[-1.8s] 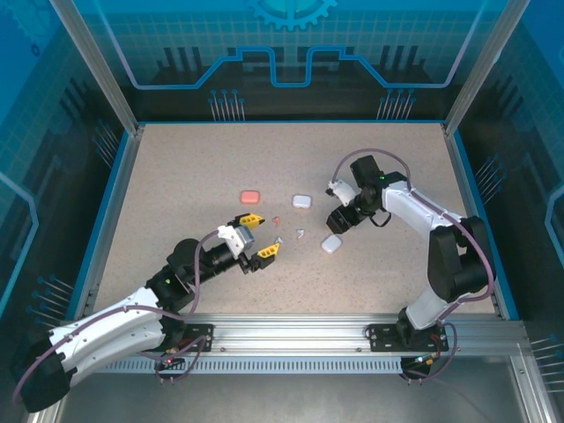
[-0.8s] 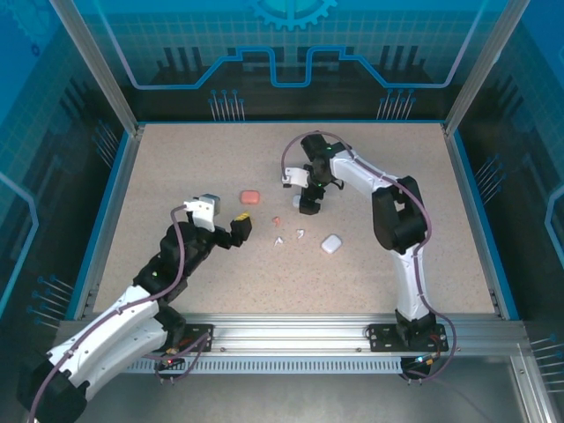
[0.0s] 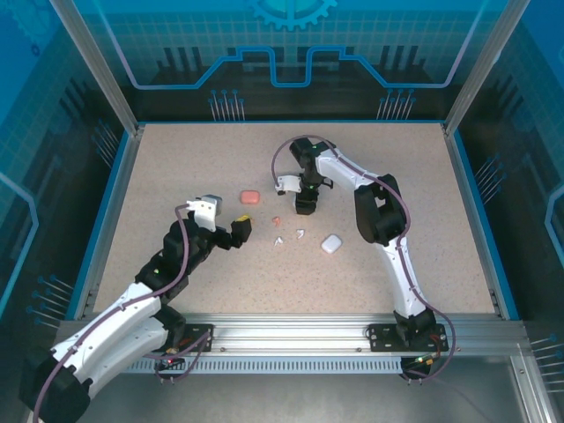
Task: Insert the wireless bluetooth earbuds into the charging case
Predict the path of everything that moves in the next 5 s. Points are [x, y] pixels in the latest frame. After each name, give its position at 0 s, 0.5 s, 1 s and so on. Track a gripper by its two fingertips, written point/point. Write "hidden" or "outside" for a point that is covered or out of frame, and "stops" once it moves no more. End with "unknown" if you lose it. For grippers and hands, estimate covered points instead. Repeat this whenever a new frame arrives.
white charging case: [301, 202] [301, 202] [307, 204] hidden hidden hidden hidden [298, 211] stops
robot's left gripper: [217, 207]/[246, 216] [216, 208]/[245, 214] [233, 206]/[256, 209] [276, 219]/[288, 221] [293, 225]/[303, 227] [297, 224]/[305, 226] [300, 225]/[304, 226] [297, 215]/[300, 217] [290, 214]/[292, 219] stops
robot's right gripper: [301, 212]/[301, 196] [302, 210]/[302, 199] [306, 209]/[308, 196] [304, 231]/[305, 217] [303, 232]/[305, 217] [301, 232]/[302, 217] [301, 230]/[303, 214] [308, 233]/[318, 197] [313, 236]/[327, 201] [302, 222]/[313, 191] [298, 215]/[309, 186]

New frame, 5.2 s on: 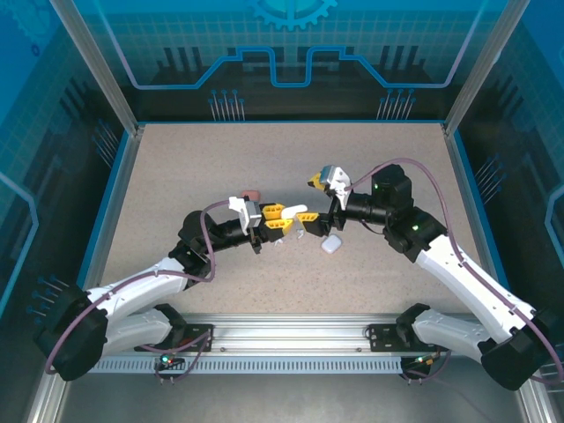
white charging case: [293, 212] [293, 211] [290, 212] [285, 215] [280, 217] [271, 222] [261, 227] [255, 230] stops
robot's left gripper: [290, 214]/[292, 220] [290, 213]/[292, 219] [290, 213]/[292, 220] [290, 214]/[292, 220] [281, 219]/[283, 226] [260, 229]/[263, 235] [253, 233]/[257, 240] stops
robot's right gripper: [298, 214]/[309, 184] [297, 209]/[309, 179] [295, 205]/[308, 173] [293, 202]/[307, 169] [312, 185]/[336, 160] [315, 208]/[339, 206] [293, 229]/[312, 227] [295, 235]/[308, 233] stops

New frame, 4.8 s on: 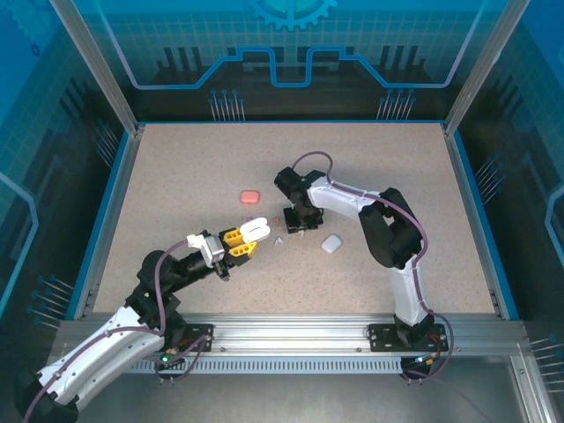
white charging case: [255, 230] [255, 230] [256, 231] [263, 231] [270, 231] [275, 230] [279, 228] [281, 227] [281, 226] stops
white earbud: [301, 234] [301, 234] [301, 234] hidden hidden hidden hidden hidden hidden hidden [286, 225]
robot's left gripper: [253, 234]/[256, 241] [253, 235]/[256, 241] [253, 235]/[256, 241] [253, 234]/[256, 241] [266, 235]/[269, 241] [277, 232]/[279, 238] [278, 231]/[280, 237] [278, 231]/[280, 237] stops
robot's right gripper: [295, 231]/[305, 230] [296, 233]/[306, 231] [298, 233]/[304, 231] [300, 223]/[305, 221] [317, 206]/[321, 202] [307, 211]/[310, 206] [297, 219]/[298, 213] [290, 221]/[291, 215] [287, 221]/[289, 215] [282, 227]/[288, 207] [310, 196]/[330, 177]

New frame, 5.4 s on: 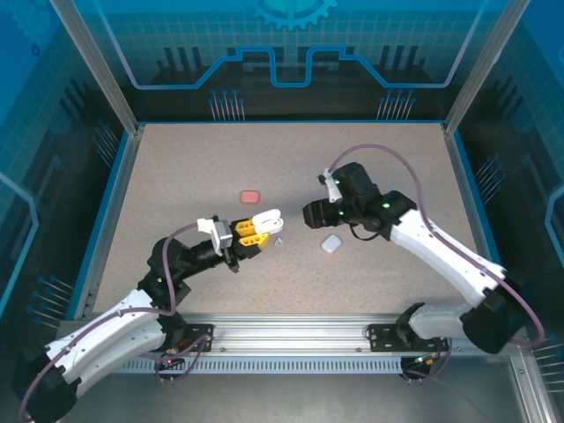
white charging case: [267, 222] [261, 223] [261, 223] [261, 224] [261, 224] [260, 224] [260, 225] [260, 226] [261, 226] [269, 224] [283, 221]
white earbud: [276, 224] [270, 225] [270, 225] [270, 225] [270, 226] [269, 226] [269, 227] [269, 227] [269, 227] [278, 225] [292, 222]
robot's left gripper: [265, 227]/[268, 233] [260, 227]/[262, 234] [259, 229]/[262, 236] [259, 229]/[262, 235] [259, 229]/[262, 236] [259, 229]/[261, 236] [258, 230]/[261, 236] [258, 230]/[261, 236] [258, 230]/[261, 237] [265, 229]/[267, 235] [281, 225]/[283, 231]
robot's right gripper: [308, 214]/[328, 209] [272, 238]/[294, 230] [271, 241]/[290, 233] [275, 243]/[291, 235] [279, 245]/[293, 238] [275, 241]/[289, 236] [276, 242]/[288, 237] [277, 242]/[287, 238] [279, 242]/[287, 239] [291, 219]/[299, 216] [328, 191]/[337, 190]

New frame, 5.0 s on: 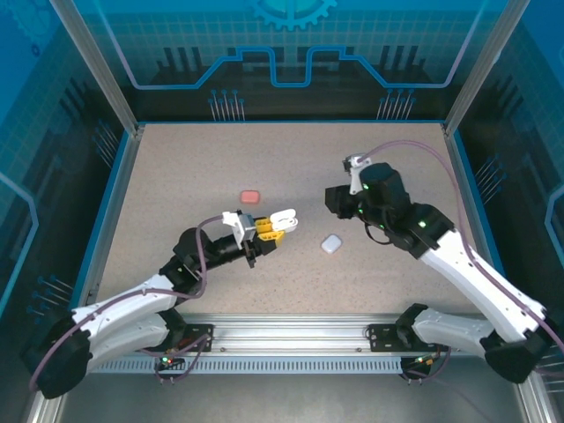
white charging case: [283, 221] [295, 214] [307, 207] [307, 205] [308, 204] [308, 204] [308, 204] [306, 205] [303, 210] [303, 212] [304, 215]
white earbud: [292, 222] hidden hidden hidden hidden hidden hidden [310, 206] [307, 211] hidden hidden
robot's left gripper: [280, 225]/[283, 231] [302, 217]/[305, 222] [306, 212]/[309, 217] [307, 210]/[310, 215] [307, 210]/[310, 215] [306, 209]/[310, 213] [306, 209]/[310, 214] [304, 211]/[307, 216] [302, 215]/[306, 220] stops
robot's right gripper: [328, 192]/[337, 190] [313, 204]/[320, 200] [305, 203]/[313, 198] [302, 204]/[310, 200] [301, 204]/[309, 200] [300, 204]/[309, 200] [301, 201]/[319, 191] [322, 190]/[348, 180] [307, 203]/[319, 194] [300, 209]/[308, 201] [302, 210]/[309, 203]

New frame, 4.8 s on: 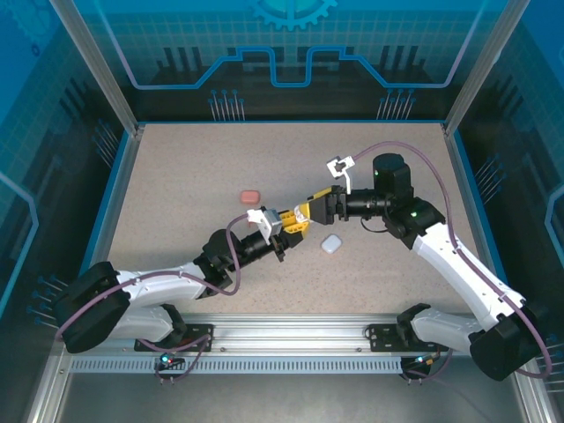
white charging case: [303, 213] [306, 217] [308, 219] [309, 224] [310, 226] [313, 230] stops
robot's left gripper: [304, 217]/[307, 222] [304, 218]/[307, 223] [304, 221]/[307, 226] [303, 220]/[307, 223] [307, 230]/[311, 231] [308, 232]/[315, 233] [297, 231]/[310, 232] [255, 204]/[275, 206] [193, 200]/[219, 194] [190, 208]/[215, 201] [190, 210]/[215, 203]
robot's right gripper: [301, 208]/[308, 201] [305, 211]/[313, 203] [316, 206]/[334, 198] [347, 204]/[376, 203] [356, 212]/[385, 213] [358, 212]/[387, 213] [354, 213]/[381, 212] [322, 209]/[347, 196] [277, 205]/[290, 177] [261, 208]/[264, 180] [252, 208]/[256, 184]

